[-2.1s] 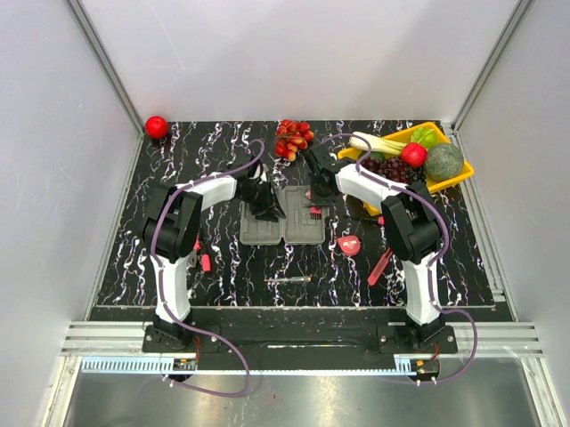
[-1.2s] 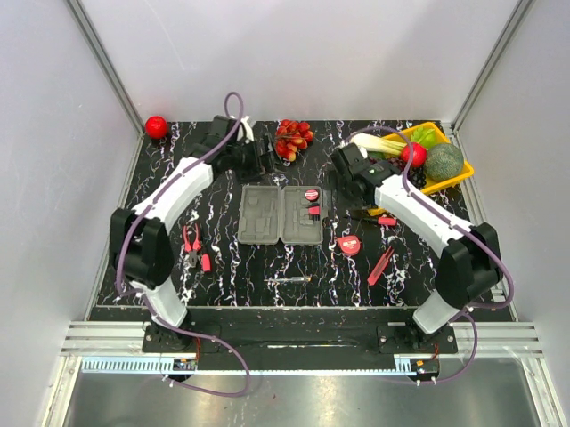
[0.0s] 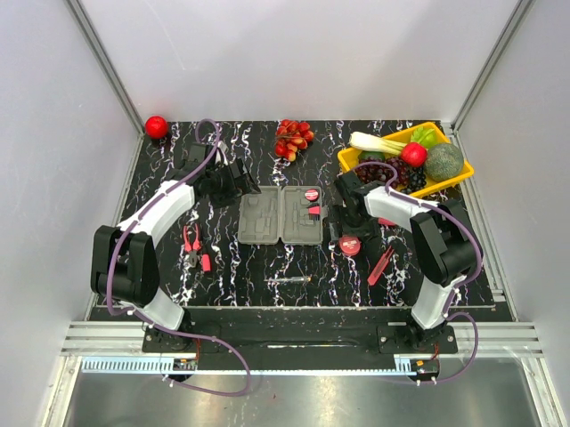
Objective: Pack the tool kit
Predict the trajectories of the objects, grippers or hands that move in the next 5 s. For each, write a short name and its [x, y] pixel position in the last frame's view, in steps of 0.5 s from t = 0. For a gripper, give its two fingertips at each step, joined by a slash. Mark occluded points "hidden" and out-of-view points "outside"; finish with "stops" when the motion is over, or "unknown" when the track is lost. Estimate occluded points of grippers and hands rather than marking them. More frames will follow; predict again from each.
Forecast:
red tape measure: [349, 245] [351, 246] [354, 250] [354, 250] [354, 250] [354, 249] [354, 248] [353, 248] [352, 247] [333, 224] [302, 198]
robot's right gripper: [338, 243]/[363, 241] [341, 240]/[358, 238] [336, 236]/[359, 236] [336, 227]/[361, 238] [335, 238]/[359, 252] [337, 242]/[361, 257] [339, 236]/[363, 250] [341, 242]/[364, 257] [341, 242]/[361, 254] [338, 224]/[355, 232] [282, 189]/[299, 193]

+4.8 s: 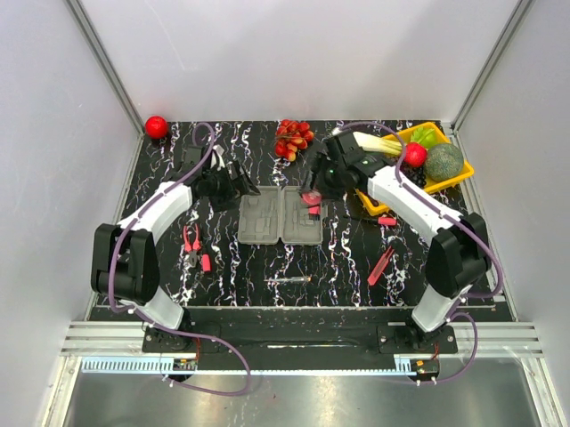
grey plastic tool case: [281, 215] [281, 215] [281, 215] [282, 215] [285, 216] [289, 216] [292, 216] stops
red tape measure: [311, 197] [283, 200] [296, 224] [304, 227] [309, 230] [314, 232] [320, 232] stops
robot's left gripper: [237, 205]/[259, 192] [230, 219]/[253, 206] [231, 230]/[249, 219] [239, 236]/[250, 227] [244, 236]/[252, 229] [252, 238]/[257, 233] stops
robot's right gripper: [302, 192]/[318, 197] [275, 197]/[289, 200] [287, 222]/[302, 224] [296, 225]/[312, 226] [300, 231]/[317, 231] [306, 229]/[324, 229] [313, 231]/[330, 231] [315, 232]/[332, 231] [312, 235]/[335, 234] [317, 228]/[340, 226] [315, 226]/[333, 223]

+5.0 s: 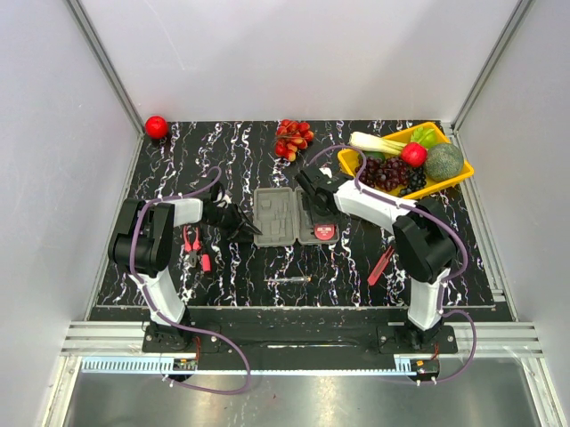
robot's left gripper: [255, 239]/[260, 234] [255, 239]/[260, 234] [256, 239]/[260, 234] [256, 239]/[260, 234] [256, 239]/[260, 234] [256, 239]/[260, 234] [256, 239]/[260, 234] [250, 237]/[260, 227] [235, 218]/[255, 203] [252, 217]/[265, 212] [257, 220]/[268, 215]
robot's right gripper: [315, 227]/[333, 223] [318, 228]/[332, 225] [319, 229]/[331, 225] [319, 230]/[329, 226] [319, 232]/[329, 229] [319, 234]/[329, 230] [317, 234]/[329, 230] [312, 219]/[336, 216] [360, 230]/[387, 243] [336, 228]/[345, 231] [322, 224]/[323, 224]

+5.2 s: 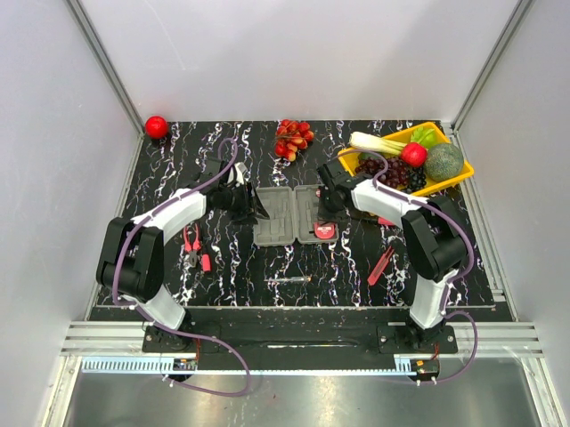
clear tester screwdriver: [289, 279] [289, 279] [289, 279] [289, 279] [289, 278] [290, 260] [300, 192] [308, 204] stops
robot's left gripper: [257, 221]/[268, 216] [257, 222]/[268, 217] [279, 230]/[297, 236] [285, 263]/[302, 284] [289, 271]/[295, 280] [301, 261]/[301, 261] [301, 182]/[302, 182] [312, 195]/[313, 195] [310, 201]/[311, 201] [311, 200]/[312, 200] [307, 201]/[318, 196]
robot's right gripper: [320, 224]/[321, 224] [319, 223]/[321, 223] [326, 193]/[338, 196] [363, 204]/[379, 213] [366, 209]/[382, 218] [370, 208]/[386, 217] [371, 210]/[388, 219] [365, 210]/[381, 219] [364, 211]/[380, 220] [362, 212]/[379, 220] [359, 213]/[376, 221]

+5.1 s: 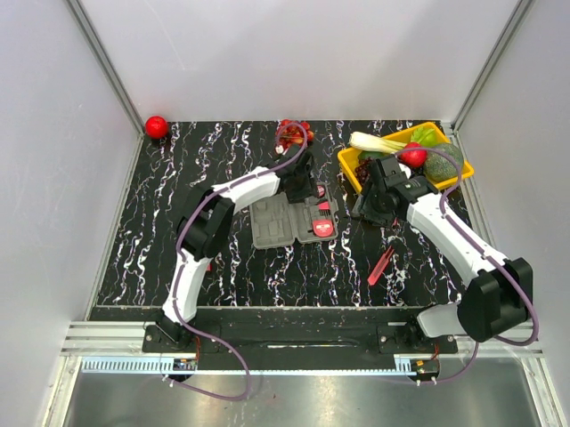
robot's left gripper: [304, 199]/[317, 195] [302, 189]/[309, 187] [298, 196]/[306, 194] [300, 196]/[303, 195] [301, 195]/[303, 195] [301, 194]/[302, 194] [301, 194]/[303, 194] [300, 194]/[303, 194] [273, 149]/[298, 143] [218, 179]/[247, 172] [219, 214]/[248, 208]
robot's right gripper: [357, 214]/[374, 222] [346, 212]/[353, 214] [319, 208]/[322, 208] [312, 210]/[314, 210] [309, 209]/[309, 209] [308, 210]/[308, 210] [307, 211]/[307, 211] [307, 210]/[307, 210] [311, 178]/[316, 179] [346, 190]/[375, 203] [382, 253]/[406, 270]

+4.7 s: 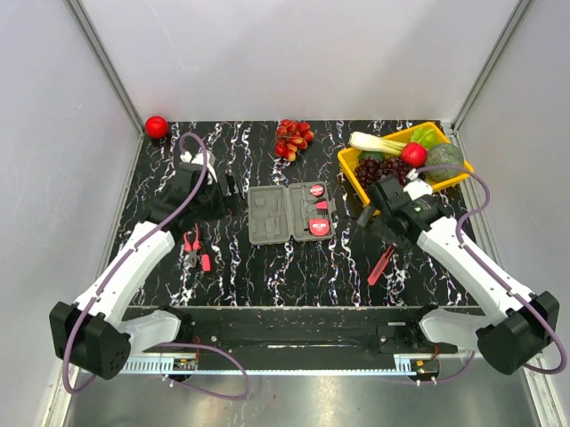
red utility knife: [380, 266] [380, 266] [380, 266] [379, 258] [366, 220] [306, 204] [298, 209] stops
robot's left gripper: [217, 210]/[246, 204] [225, 209]/[253, 203] [232, 204]/[259, 198] [231, 204]/[258, 198] [223, 204]/[251, 197] [223, 201]/[250, 194] [225, 203]/[252, 195] [228, 201]/[255, 193] [235, 200]/[259, 192] [271, 185]/[284, 181] [295, 199]/[300, 198]
robot's right gripper: [368, 224]/[396, 241] [380, 257]/[400, 271] [378, 258]/[389, 265] [384, 258]/[388, 261] [369, 210]/[374, 212] [304, 198]/[308, 198] [298, 207]/[303, 207] [296, 209]/[300, 209] [294, 208]/[303, 208] [303, 210]/[307, 210] [305, 212]/[308, 212]

